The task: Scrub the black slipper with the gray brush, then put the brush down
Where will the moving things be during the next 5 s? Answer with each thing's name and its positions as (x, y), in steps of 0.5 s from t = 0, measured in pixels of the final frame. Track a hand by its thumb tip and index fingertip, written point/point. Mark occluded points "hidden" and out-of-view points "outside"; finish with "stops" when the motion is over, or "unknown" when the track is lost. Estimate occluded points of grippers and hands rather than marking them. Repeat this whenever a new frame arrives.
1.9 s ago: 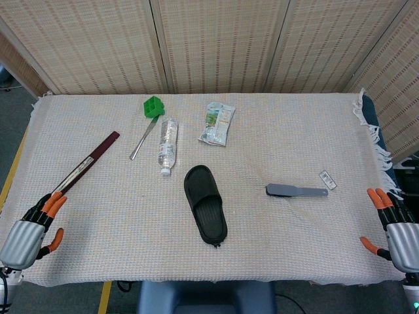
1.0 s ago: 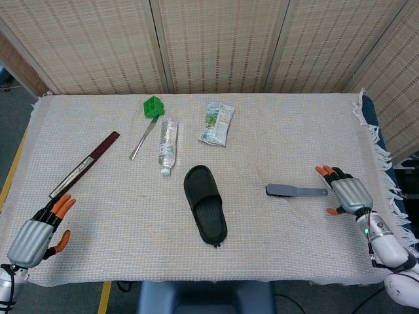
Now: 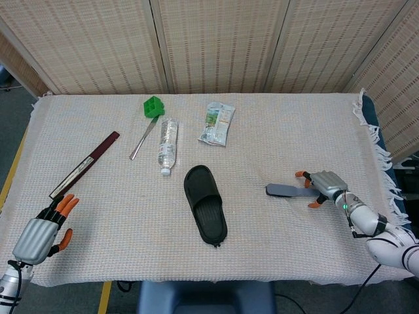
gray brush: (295, 191) (295, 192) (295, 193) (295, 193) (295, 195) (294, 194) (293, 193) (293, 185) (277, 174) (240, 180) (227, 184)
left robot hand: (70, 230)/(79, 200) (71, 230)/(79, 200) (71, 230)/(80, 200) (73, 231)/(83, 201) (73, 230)/(82, 200) (73, 231)/(82, 201) (72, 230)/(82, 201) (71, 231)/(82, 201) (72, 231)/(83, 202) (74, 233)/(85, 204) (73, 235)/(85, 205)
right robot hand: (309, 205)/(296, 175) (308, 208)/(295, 182) (313, 210)/(300, 184) (307, 209)/(298, 187) (304, 209)/(301, 191) (301, 203)/(301, 192) (300, 200)/(300, 192) (299, 192)/(301, 186) (283, 182)/(287, 177) (248, 185)/(250, 180) (236, 190)/(237, 184)

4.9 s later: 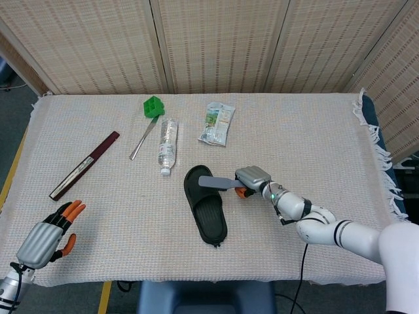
gray brush: (228, 184) (226, 186) (228, 188) (231, 189) (223, 186) (233, 186) (225, 186) (249, 186) (282, 190) (287, 194) (289, 194)
right robot hand: (236, 189)/(238, 184) (235, 192)/(236, 186) (237, 194)/(238, 188) (240, 194)/(241, 188) (231, 192)/(232, 186) (241, 192)/(242, 186) (234, 192)/(235, 186) (258, 192)/(259, 186) (291, 196)/(293, 190) (300, 201)/(296, 189) (320, 207)/(305, 168)

